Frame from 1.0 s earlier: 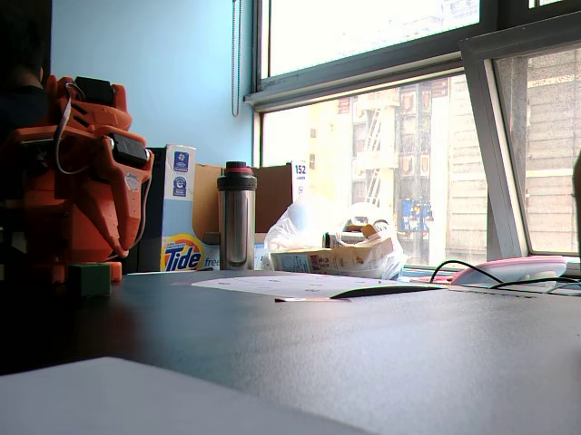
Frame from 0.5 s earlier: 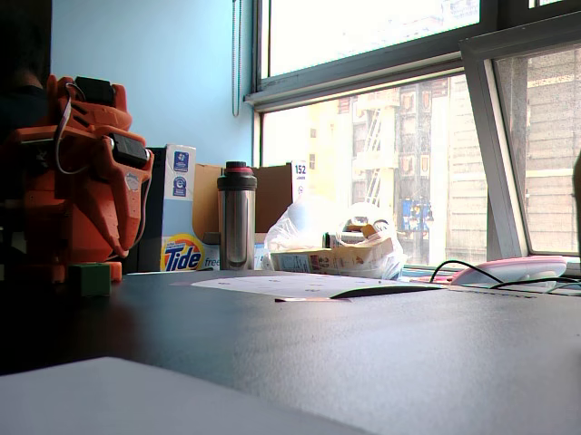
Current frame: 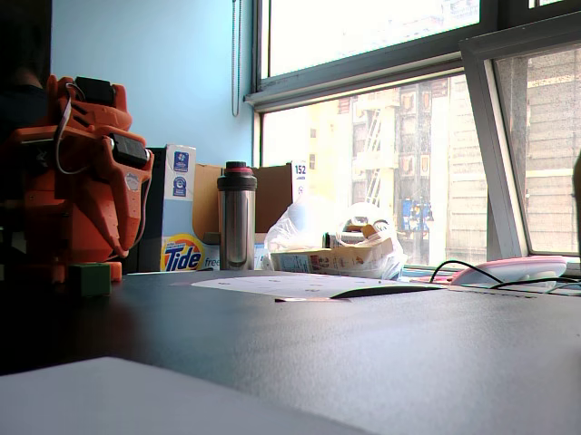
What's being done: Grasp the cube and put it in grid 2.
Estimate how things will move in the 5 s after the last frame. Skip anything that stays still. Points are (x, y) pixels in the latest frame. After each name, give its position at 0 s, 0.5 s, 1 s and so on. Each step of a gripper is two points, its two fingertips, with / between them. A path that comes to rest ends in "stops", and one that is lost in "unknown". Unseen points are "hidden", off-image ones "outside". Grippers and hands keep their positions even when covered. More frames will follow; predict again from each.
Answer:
green cube: (89, 280) (89, 280) (89, 280) (89, 280) (89, 280) (88, 277) (86, 275) (107, 264) (216, 221) (325, 178) (346, 224)
orange robot gripper: (123, 256)/(126, 250) (123, 256)/(126, 250) (123, 256)/(126, 250) (116, 255)/(126, 248) (99, 214)/(133, 190) (89, 240)/(117, 222) (79, 266)/(102, 253) (93, 277)/(113, 269) (202, 232)/(228, 224) (310, 186)/(343, 179) (332, 232)/(364, 227)

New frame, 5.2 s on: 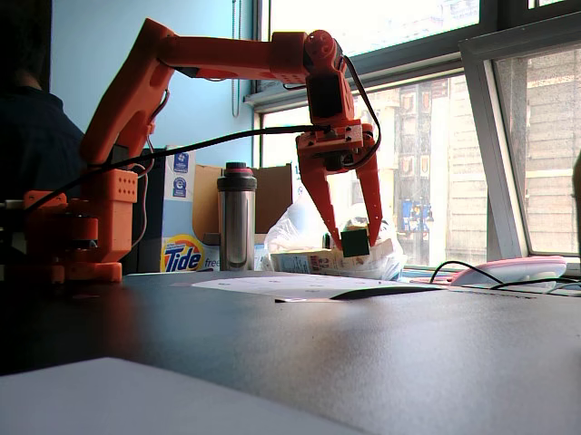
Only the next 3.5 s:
green cube: (355, 243) (354, 273) (360, 278) stops
orange robot gripper: (340, 251)/(372, 247) (339, 280)/(372, 275) (340, 288)/(399, 280) (308, 154)/(361, 129) (142, 143)/(177, 118) (115, 240)/(143, 230) (124, 252)/(140, 244) (133, 265)/(137, 258)

